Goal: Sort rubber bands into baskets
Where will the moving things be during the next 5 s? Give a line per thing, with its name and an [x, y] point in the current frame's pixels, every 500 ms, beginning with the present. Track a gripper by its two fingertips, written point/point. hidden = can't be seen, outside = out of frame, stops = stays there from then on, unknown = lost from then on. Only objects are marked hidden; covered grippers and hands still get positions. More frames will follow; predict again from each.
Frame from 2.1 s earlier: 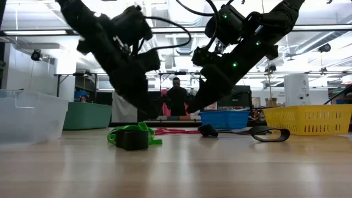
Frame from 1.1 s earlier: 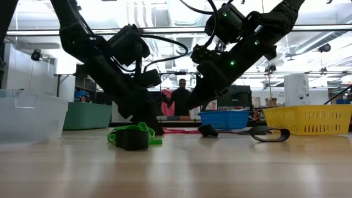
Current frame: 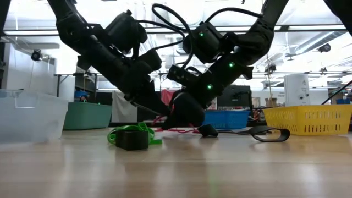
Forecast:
thin red rubber band: [175, 119] [208, 109] [241, 99] [273, 89] [267, 104] [261, 119] [261, 119] [261, 119] [261, 120] [272, 108] [284, 97]
robot's left gripper: [168, 113]/[168, 113] [168, 110]/[168, 109] [159, 83]/[160, 80] [159, 90]/[160, 88] [159, 91]/[160, 88] [159, 91]/[160, 88] [159, 90]/[160, 88] [158, 92]/[159, 89] [158, 92]/[158, 90] [155, 95]/[155, 93] [154, 95]/[155, 93]
robot's right gripper: [163, 127]/[166, 122] [168, 122]/[168, 122] [200, 94]/[200, 94] [270, 83]/[270, 83] [282, 93]/[283, 92] [254, 89]/[256, 88] [256, 105]/[249, 102] [260, 120]/[253, 117] [257, 123]/[252, 121] [254, 121]/[253, 121] [272, 86]/[272, 86]

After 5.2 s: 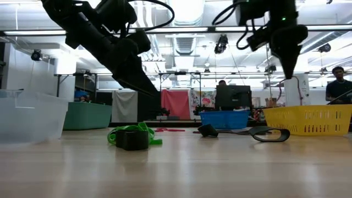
robot's left gripper: [155, 95]/[155, 93] [155, 95]/[155, 93] [159, 90]/[160, 87] [161, 87]/[162, 84] [174, 73]/[174, 68] [201, 110]/[203, 109] [193, 123]/[195, 122] [200, 116]/[203, 114] [199, 134]/[204, 133] [200, 136]/[204, 135] [202, 133]/[203, 133]
robot's right gripper: [290, 77]/[290, 77] [300, 84]/[300, 84] [248, 82]/[250, 84] [205, 56]/[205, 58] [212, 49]/[212, 52] [218, 52]/[218, 55] [219, 56]/[218, 59] stops

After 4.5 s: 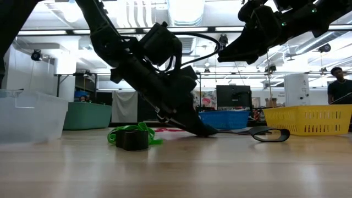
wide black rubber band: [208, 130] [201, 129] [184, 112] [139, 94] [103, 89] [79, 89] [78, 95] hidden hidden hidden hidden
robot's left gripper: [200, 136]/[204, 135] [202, 133]/[203, 133] [194, 103]/[194, 103] [136, 90]/[136, 90] [106, 91]/[106, 91] [74, 89]/[74, 89] [77, 91]/[77, 91] [76, 90]/[80, 92] [92, 93]/[95, 93] [126, 75]/[120, 73] [146, 102]/[140, 100]

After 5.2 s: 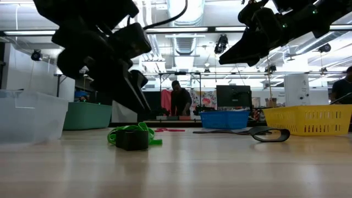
long green rubber band: [140, 136] [140, 136] [140, 136] [140, 136] [139, 136] [142, 133] [150, 118] [159, 99] [160, 101] [154, 117] [147, 133]
small green rubber band: [142, 130] [142, 130] [142, 130] [142, 131] [142, 133] [145, 129] [154, 114] [164, 97] [162, 99] [153, 116] [144, 132]
robot's left gripper: [147, 112]/[142, 110] [153, 121]/[148, 120] [150, 121]/[150, 121] [150, 116]/[150, 116] [148, 125]/[145, 123] [144, 126]/[144, 126] [159, 101]/[159, 101] [163, 82]/[163, 82] [169, 76]/[169, 76] [144, 106]/[144, 106] [139, 126]/[138, 126]
robot's right gripper: [220, 59]/[220, 61] [220, 59]/[220, 61] [220, 59]/[220, 61] [220, 59]/[220, 61] [220, 60]/[220, 61] [220, 60]/[220, 61] [220, 60]/[220, 61] [216, 54]/[216, 56] [194, 70]/[194, 72] [181, 79]/[184, 81] [183, 81]/[186, 83]

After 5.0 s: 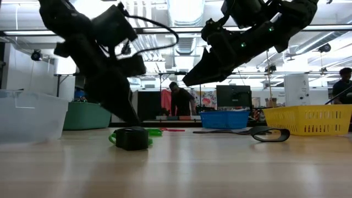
robot's left gripper: [139, 126]/[138, 126] [141, 133]/[141, 134] [148, 125]/[149, 126] [147, 128]/[147, 128] [146, 125]/[146, 125] [152, 102]/[152, 102] [152, 120]/[152, 120] [149, 130]/[149, 131] [150, 132]/[151, 132] [151, 127]/[151, 127] [152, 117]/[152, 117]
robot's right gripper: [183, 81]/[186, 83] [185, 83]/[187, 85] [185, 84]/[187, 85] [185, 84]/[187, 85] [186, 85]/[188, 87] [188, 88]/[190, 90] stops

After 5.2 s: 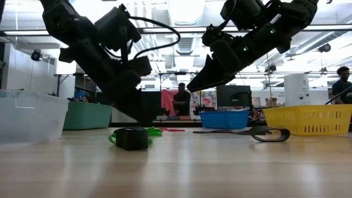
small green rubber band: [146, 131] [147, 130] [148, 128] [162, 94] [169, 74] [170, 67] [168, 68] [169, 77] [186, 88] [210, 98] [222, 109]
robot's left gripper: [150, 124]/[151, 124] [150, 131]/[150, 132] [155, 125]/[155, 125] [173, 83]/[173, 83] [175, 54]/[175, 54] [176, 47]/[176, 47] [171, 54]/[171, 54] [167, 59]/[169, 57] [163, 58]/[166, 54] [155, 74]/[158, 70] [155, 73]/[158, 70]
robot's right gripper: [188, 89]/[190, 90] [188, 89]/[190, 90] [188, 89]/[190, 90] [188, 89]/[190, 90] [171, 69]/[174, 72] [159, 66]/[163, 68] [160, 64]/[160, 64] [161, 69]/[161, 69] [185, 97]/[185, 97] [209, 95]/[209, 95] [220, 105]/[220, 105]

